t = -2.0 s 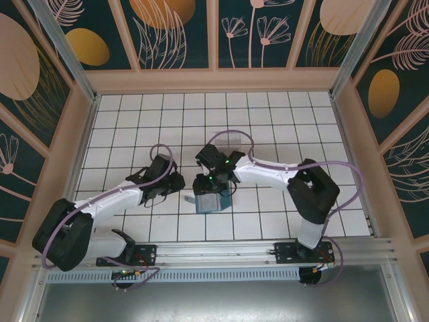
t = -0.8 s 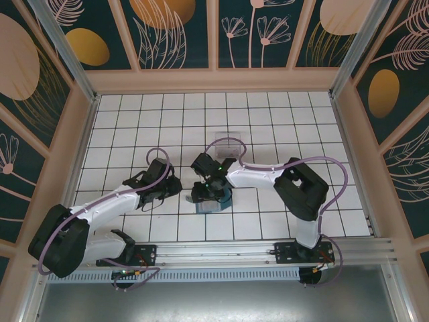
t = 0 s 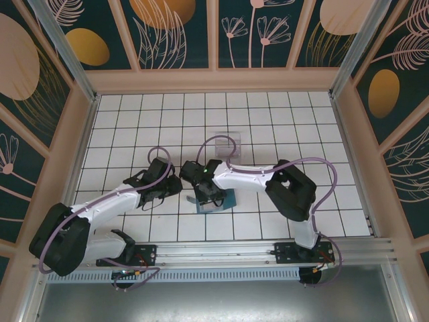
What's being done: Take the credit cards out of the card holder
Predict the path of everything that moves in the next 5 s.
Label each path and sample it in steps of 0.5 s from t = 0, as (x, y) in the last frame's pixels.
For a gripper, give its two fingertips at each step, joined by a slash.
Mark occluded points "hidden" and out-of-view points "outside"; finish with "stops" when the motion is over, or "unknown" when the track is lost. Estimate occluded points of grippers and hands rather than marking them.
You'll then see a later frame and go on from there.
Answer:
blue card holder: (216, 200) (219, 199) (220, 199) (223, 199) stops
robot's left gripper: (175, 186)/(179, 185) (176, 187)/(180, 185) (177, 185)/(181, 184) (180, 182)/(184, 180) (183, 180)/(187, 179) (193, 181)/(197, 180) (201, 183)/(204, 182) (209, 188)/(210, 187) (208, 194)/(210, 194) stops
robot's right gripper: (206, 200)/(215, 197) (212, 197)/(222, 194) (218, 196)/(228, 192) (230, 198)/(241, 194) (240, 196)/(252, 193) (234, 203)/(243, 203) (231, 196)/(241, 196) (225, 187)/(230, 188) (224, 194)/(227, 195) stops

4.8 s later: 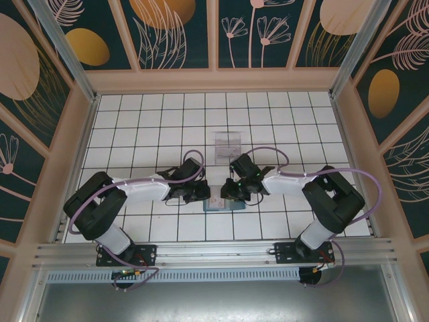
blue card holder: (224, 198) (224, 198) (224, 198) (224, 198) (224, 198) (224, 198) (224, 198) (223, 198) (219, 197) (213, 197) (212, 197)
pale pink credit card: (217, 198) (218, 198) (219, 198) (218, 198) (218, 198) (218, 198) (221, 198) (225, 197) (228, 188) (230, 169) (233, 159)
robot's left gripper: (207, 195)/(208, 195) (206, 195)/(208, 195) (203, 194)/(208, 193) (204, 196)/(208, 195) (204, 195)/(208, 195) (203, 195)/(208, 195) (203, 195)/(208, 195) (203, 195)/(207, 195) (199, 195)/(203, 195) (189, 195)/(195, 195) (189, 189)/(196, 189)
robot's right gripper: (223, 197)/(226, 197) (226, 196)/(228, 197) (224, 196)/(228, 197) (223, 197)/(228, 198) (223, 196)/(227, 198) (223, 198)/(225, 199) (226, 198)/(226, 198) (232, 196)/(232, 196) (235, 193)/(235, 193) (235, 172)/(235, 172) (235, 159)/(235, 159)

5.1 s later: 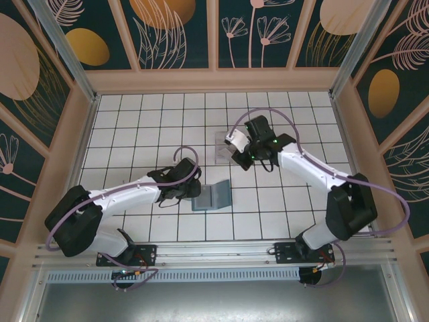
robot's left gripper: (189, 189)/(196, 188) (187, 188)/(194, 187) (187, 187)/(195, 186) (187, 187)/(194, 187) (186, 186)/(194, 186) (186, 186)/(193, 185) (180, 176)/(187, 175) (173, 164)/(179, 162) (157, 166)/(163, 163) stops
robot's right gripper: (234, 157)/(234, 157) (234, 149)/(234, 149) (230, 148)/(230, 147) (230, 154)/(230, 154) (232, 152)/(232, 144) (231, 141)/(232, 133) (223, 130)/(227, 128) (209, 158)/(213, 158) (195, 184)/(199, 185) (192, 196)/(198, 196) (192, 197)/(199, 197)

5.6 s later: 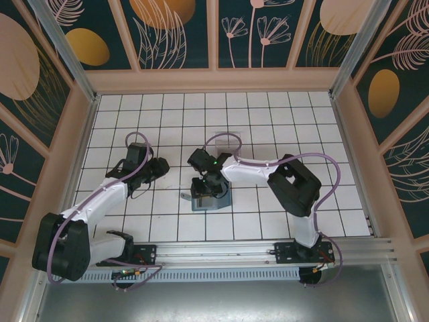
robot's left gripper: (160, 169)/(166, 166) (160, 169)/(166, 166) (161, 170)/(167, 167) (162, 168)/(168, 165) (163, 166)/(169, 163) (168, 164)/(174, 161) (181, 169)/(187, 167) (191, 181)/(195, 179) (196, 190)/(199, 190) (195, 195)/(198, 194) (195, 196)/(197, 195)
robot's right gripper: (197, 197)/(204, 196) (203, 195)/(211, 194) (206, 194)/(216, 191) (213, 192)/(224, 188) (221, 193)/(232, 188) (228, 194)/(240, 190) (215, 180)/(228, 180) (205, 181)/(213, 183) (207, 190)/(211, 191) (210, 195)/(213, 196) (211, 195)/(214, 196)

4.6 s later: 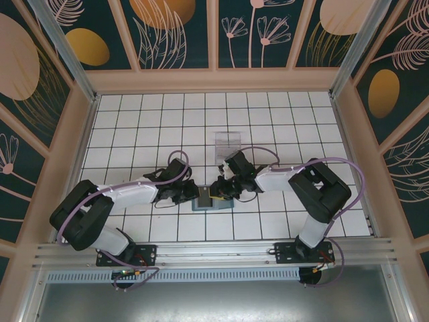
black credit card: (205, 197) (206, 197) (207, 197) (208, 197) (208, 197) (208, 197) (208, 197) (210, 196) (213, 196) (217, 194) (219, 187)
robot's right gripper: (210, 195)/(213, 196) (212, 195)/(214, 196) (212, 194)/(216, 195) (213, 194)/(217, 195) (215, 195)/(218, 196) (213, 196)/(216, 197) (213, 196)/(215, 197) (215, 195)/(216, 196) (219, 196)/(220, 196) (221, 194)/(222, 194) (223, 186)/(223, 186)

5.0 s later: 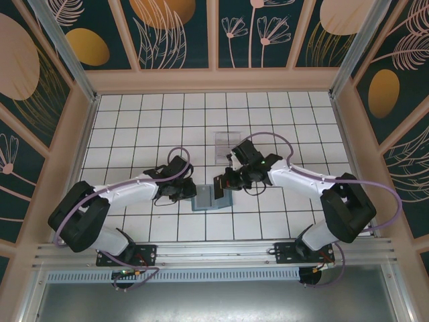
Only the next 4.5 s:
black credit card: (219, 187) (225, 174) (240, 180) (241, 166) (238, 147) (234, 137) (232, 137) stops
robot's right gripper: (223, 186)/(223, 186) (229, 173)/(229, 173) (237, 173)/(237, 173) (237, 159)/(237, 159) (234, 140)/(234, 140) (230, 133)/(230, 133) (230, 136)/(230, 135) stops

